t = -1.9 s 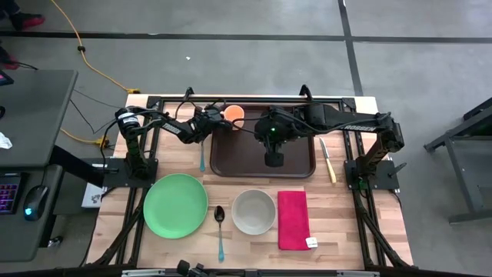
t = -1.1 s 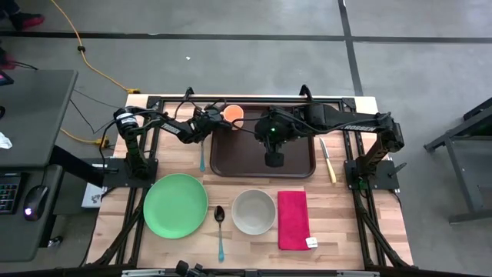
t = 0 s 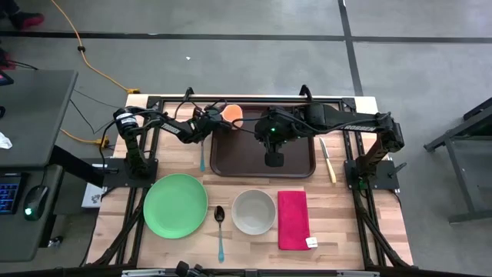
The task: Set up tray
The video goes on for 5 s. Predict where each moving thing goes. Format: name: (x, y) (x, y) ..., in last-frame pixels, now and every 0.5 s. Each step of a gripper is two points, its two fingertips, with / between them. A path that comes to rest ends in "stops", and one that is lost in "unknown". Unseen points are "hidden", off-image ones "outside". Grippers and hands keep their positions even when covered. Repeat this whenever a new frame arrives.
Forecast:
robot's left gripper: (219, 113)/(222, 114) (217, 112)/(224, 115) (215, 111)/(222, 116) (212, 115)/(219, 120) (203, 109)/(210, 115) (190, 103)/(198, 109) (179, 99)/(187, 105) (178, 102)/(186, 108) stops
robot's right gripper: (260, 141)/(260, 141) (260, 141)/(260, 141) (261, 140)/(261, 139) (261, 140)/(261, 139) (261, 144)/(261, 143) (249, 127)/(249, 126) (242, 114)/(242, 114) (242, 107)/(243, 107) (245, 110)/(245, 110) (245, 112)/(247, 110) (248, 117)/(250, 115)

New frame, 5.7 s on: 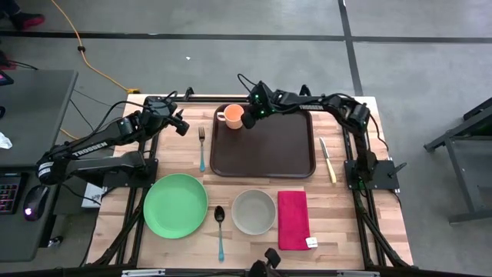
robot's left gripper: (174, 103)/(183, 109) (173, 103)/(182, 109) (173, 102)/(182, 109) (173, 102)/(182, 109) (173, 102)/(182, 109) (173, 102)/(182, 109) (173, 102)/(182, 109) (173, 103)/(182, 109) (179, 107)/(186, 113) (185, 115)/(192, 122) (189, 130)/(195, 136)
robot's right gripper: (245, 117)/(247, 114) (243, 115)/(246, 113) (242, 115)/(245, 113) (239, 115)/(242, 113) (239, 116)/(241, 114) (238, 115)/(240, 113) (238, 117)/(241, 115) (243, 127)/(245, 125) (252, 134)/(254, 131) (253, 144)/(254, 140) (252, 166)/(252, 162)

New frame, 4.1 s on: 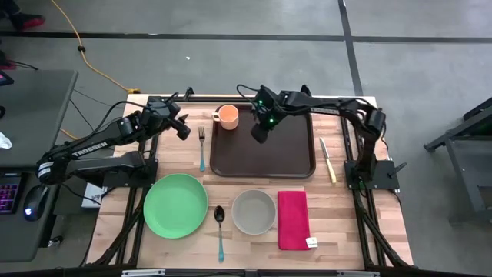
robot's left gripper: (180, 108)/(188, 114) (186, 118)/(192, 124) (190, 133)/(195, 138) (194, 145)/(198, 150) (190, 157)/(194, 163) (190, 158)/(194, 164) (190, 158)/(194, 164) (190, 158)/(194, 164) (190, 158)/(194, 164) (180, 165)/(185, 171) (173, 167)/(178, 173)
robot's right gripper: (252, 135)/(254, 132) (252, 148)/(254, 145) (253, 170)/(253, 165) (268, 169)/(268, 164) (290, 161)/(291, 155) (302, 162)/(304, 156) (305, 156)/(306, 150) (316, 150)/(317, 144) (316, 156)/(317, 150) (311, 161)/(311, 156) (311, 165)/(310, 159)

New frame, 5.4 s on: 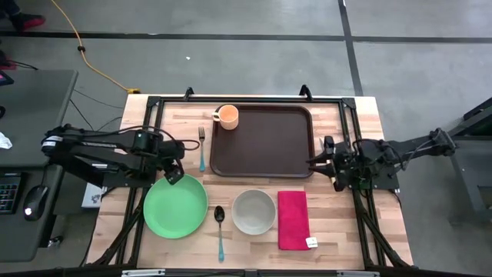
green plate: (175, 205) (175, 205) (175, 205) (175, 205) (175, 205) (175, 206) (176, 207) (173, 207) (178, 205) (193, 197) (212, 189)
robot's left gripper: (172, 168)/(177, 175) (175, 163)/(179, 171) (178, 165)/(180, 174) (178, 166)/(180, 175) (180, 170)/(182, 179) (179, 172)/(180, 181) (180, 177)/(180, 178) (175, 177)/(175, 177) (167, 174)/(167, 174) (173, 169)/(173, 169) (191, 164)/(191, 164)

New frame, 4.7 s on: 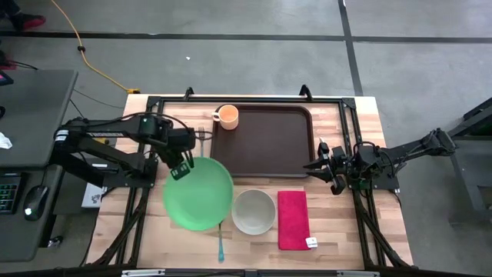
green plate: (198, 194) (221, 185) (236, 167) (250, 156) (262, 147) (267, 140) (269, 136) (269, 136) (268, 139) stops
robot's left gripper: (181, 165)/(181, 165) (197, 163)/(197, 163) (211, 152)/(211, 152) (222, 147)/(222, 147) (233, 138)/(233, 138) (239, 138)/(239, 138) (237, 135)/(237, 135) (242, 139)/(242, 139) (238, 142)/(239, 142) stops
robot's right gripper: (306, 173)/(304, 168) (306, 174)/(304, 170) (304, 165)/(303, 161) (312, 166)/(310, 161) (318, 165)/(316, 160) (317, 159)/(316, 154) stops

